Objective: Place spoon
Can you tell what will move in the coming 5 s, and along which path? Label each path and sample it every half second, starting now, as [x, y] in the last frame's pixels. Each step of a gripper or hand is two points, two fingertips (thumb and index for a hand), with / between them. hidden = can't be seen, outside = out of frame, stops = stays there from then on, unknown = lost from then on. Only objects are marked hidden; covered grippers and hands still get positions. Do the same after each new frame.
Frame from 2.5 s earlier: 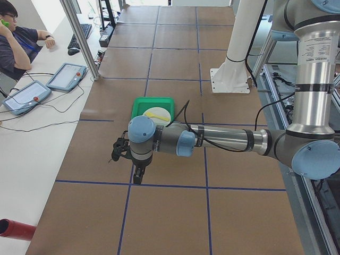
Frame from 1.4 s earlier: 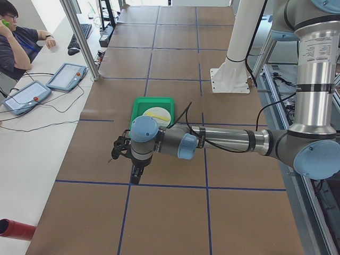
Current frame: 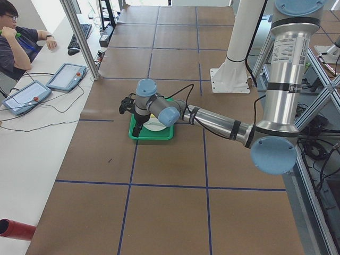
yellow spoon: [157, 116] [157, 116] [157, 116] [157, 116] [157, 116] [157, 116] [157, 116] [157, 116] [157, 116] [155, 114] [151, 111]
hand on the right: [47, 44]/[49, 49] [46, 43]/[48, 48] [46, 43]/[49, 48] [46, 43]/[49, 48] [47, 43]/[49, 49] [47, 44]/[49, 49] [47, 44]/[49, 49] [47, 44]/[50, 49] [47, 44]/[50, 49] [40, 36]/[42, 40] [30, 24]/[28, 25]
robot's left gripper: [136, 137]/[143, 124] [143, 117]/[148, 106] [152, 117]/[157, 108] [155, 117]/[158, 111] [157, 117]/[160, 112] [158, 119]/[160, 114] [158, 119]/[160, 116] [158, 119]/[160, 116] [159, 119]/[160, 117] [160, 118]/[161, 116] [158, 116]/[158, 114]

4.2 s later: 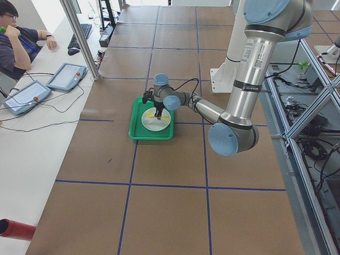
yellow spoon: [157, 116] [154, 113] [150, 110] [150, 105] [152, 102] [154, 103] [156, 103] stops
hand on the right: [47, 44]/[50, 49] [37, 31]/[37, 34] [27, 19]/[23, 19] [18, 16]/[14, 14] [15, 16]/[11, 13] [16, 15]/[12, 13] [16, 15]/[12, 12] [17, 14]/[13, 12] stops
robot's left gripper: [159, 119]/[160, 117] [161, 118]/[162, 116] [154, 115]/[154, 113] [151, 104]/[151, 102] [157, 105]/[157, 103] [159, 105]/[159, 102] [157, 104]/[157, 98] [147, 105]/[148, 94] [132, 126]/[138, 115] [142, 166]/[149, 150] [157, 181]/[161, 162]

